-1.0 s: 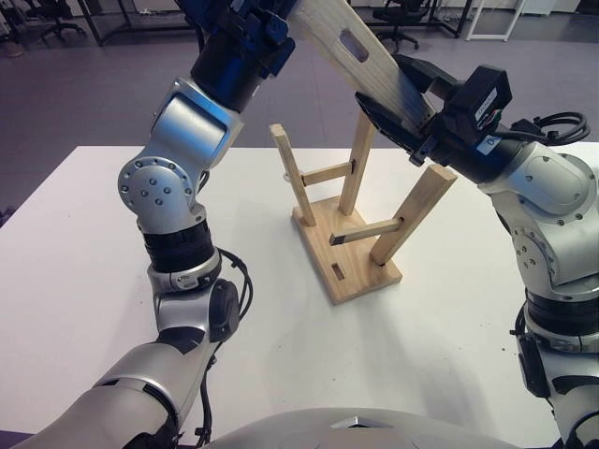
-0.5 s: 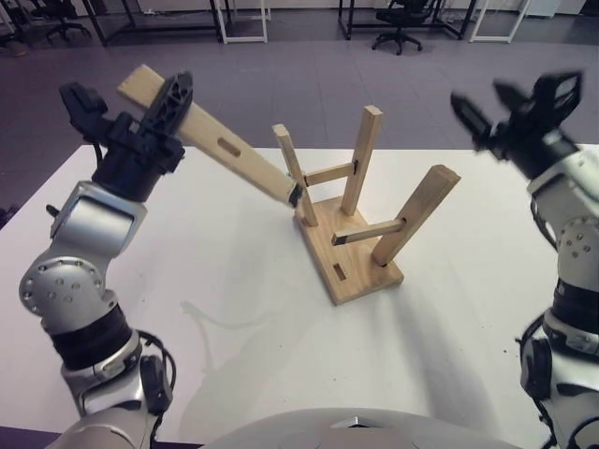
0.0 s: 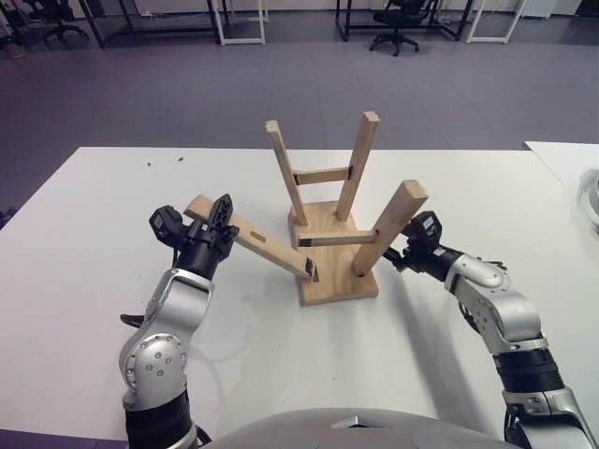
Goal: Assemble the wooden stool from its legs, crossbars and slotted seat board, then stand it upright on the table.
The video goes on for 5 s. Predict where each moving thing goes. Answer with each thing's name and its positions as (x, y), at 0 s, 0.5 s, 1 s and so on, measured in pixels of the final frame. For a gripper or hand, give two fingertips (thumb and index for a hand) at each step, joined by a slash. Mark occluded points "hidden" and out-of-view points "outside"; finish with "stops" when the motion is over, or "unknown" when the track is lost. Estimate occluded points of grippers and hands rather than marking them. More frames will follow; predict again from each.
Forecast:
slotted wooden leg: (253, 239) (251, 232) (266, 230) (272, 229) (286, 227) (286, 227) (269, 222) (251, 216) (248, 211) (268, 206) (287, 200)
wooden stool assembly: (339, 214) (324, 218) (323, 220) (326, 220) (336, 218) (336, 220) (326, 229) (316, 237) (313, 239) (322, 232) (331, 225)
left gripper: (227, 195)/(210, 203) (241, 185)/(221, 195) (265, 183)/(242, 190) (277, 184)/(251, 190) (296, 139)/(266, 138) (291, 104)/(260, 91) (275, 177)/(249, 161) (259, 250)/(238, 230) (250, 287)/(231, 266) (252, 269)/(230, 250) (254, 251)/(229, 235)
right gripper: (377, 246)/(394, 225) (358, 209)/(388, 192) (364, 132)/(400, 113) (301, 223)/(314, 189) (342, 155)/(367, 126) (393, 80)/(432, 60) (383, 148)/(412, 127) (374, 216)/(391, 194) (375, 255)/(389, 235) (392, 253)/(412, 235) (409, 251)/(436, 236)

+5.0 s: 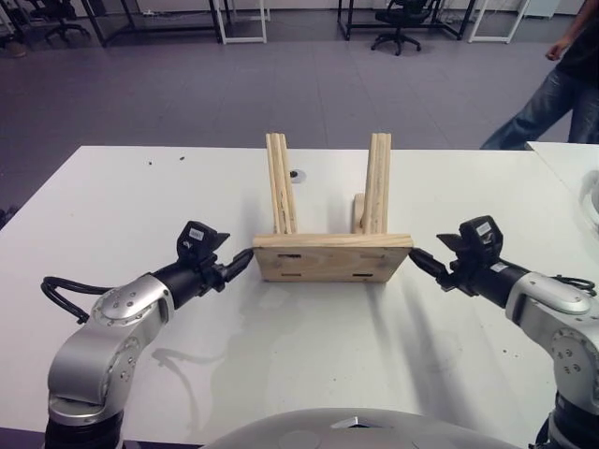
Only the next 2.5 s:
slotted wooden leg: (287, 200) (278, 214) (278, 211) (280, 206) (284, 233) (288, 261)
wooden stool assembly: (331, 225) (324, 241) (325, 239) (329, 231) (339, 242) (348, 254)
left gripper: (254, 251)/(229, 235) (226, 297)/(209, 272) (266, 286)/(248, 256) (261, 267)/(249, 248) (260, 246)/(250, 244) (259, 225)/(251, 240)
right gripper: (409, 251)/(436, 236) (414, 285)/(431, 251) (377, 287)/(395, 253) (386, 269)/(408, 248) (407, 242)/(425, 242) (427, 216)/(442, 235)
human hand: (557, 59)/(548, 58) (513, 66)/(505, 67) (547, 81)/(539, 79) (585, 112)/(574, 109) outside outside

